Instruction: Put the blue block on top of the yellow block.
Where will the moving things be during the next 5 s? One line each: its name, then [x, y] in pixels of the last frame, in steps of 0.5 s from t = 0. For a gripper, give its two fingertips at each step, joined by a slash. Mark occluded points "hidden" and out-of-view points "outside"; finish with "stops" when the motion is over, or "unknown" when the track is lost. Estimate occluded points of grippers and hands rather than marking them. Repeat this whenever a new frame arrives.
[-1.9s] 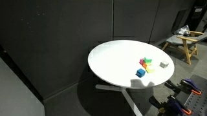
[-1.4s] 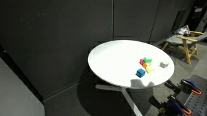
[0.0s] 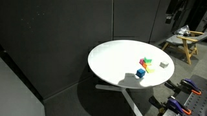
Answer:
gripper: [177, 21]/[169, 24] [169, 29]/[159, 32] [161, 36]/[152, 39] [158, 39]/[149, 42] [158, 39]/[149, 42] [156, 42]/[148, 45] [152, 47]/[144, 51] [149, 52]/[142, 56] [148, 58]/[141, 62] [149, 63]/[142, 67] [150, 65]/[142, 69]

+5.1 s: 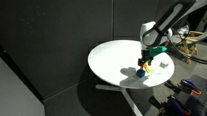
blue block: [141, 73] [141, 73] [141, 73] [141, 73] [141, 73] [141, 73] [142, 73] [142, 72] [143, 70] [145, 67] [147, 65]
gripper: [150, 65]/[142, 69] [148, 67]/[141, 71] [148, 68]/[140, 71] [147, 69]/[140, 72] [147, 70]/[140, 73] [146, 71]/[140, 74] [145, 71]/[141, 74] [146, 71]/[142, 74] [147, 69]/[143, 71] [149, 66]/[144, 68] [151, 64]/[146, 66]

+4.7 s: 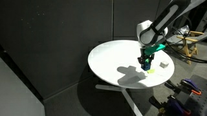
blue block: [146, 66] [147, 65] [148, 64] [149, 63] [150, 62] [152, 62] [153, 61] [153, 61] [152, 62] stops
gripper: [150, 65]/[145, 67] [152, 64]/[146, 66] [153, 62]/[147, 64] [153, 62]/[147, 63] [154, 62]/[148, 63] [157, 62]/[151, 63] stops

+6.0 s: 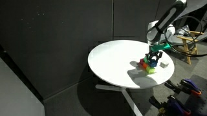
gripper: [157, 63]/[151, 64] [157, 63]/[151, 64] [156, 62]/[151, 63] [156, 62]/[150, 63] [158, 61]/[149, 63] [158, 61]/[149, 63] [158, 60]/[148, 61] [155, 56]/[146, 57] [154, 54]/[145, 55] [157, 53]/[148, 55] [159, 51]/[149, 53]

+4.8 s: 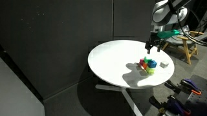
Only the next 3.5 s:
gripper: [158, 52]/[149, 54] [160, 50]/[151, 52] [163, 47]/[153, 49] [162, 44]/[153, 46] [163, 42]/[153, 45] [165, 44]/[156, 47] [167, 45]/[158, 49] [167, 45]/[158, 49]

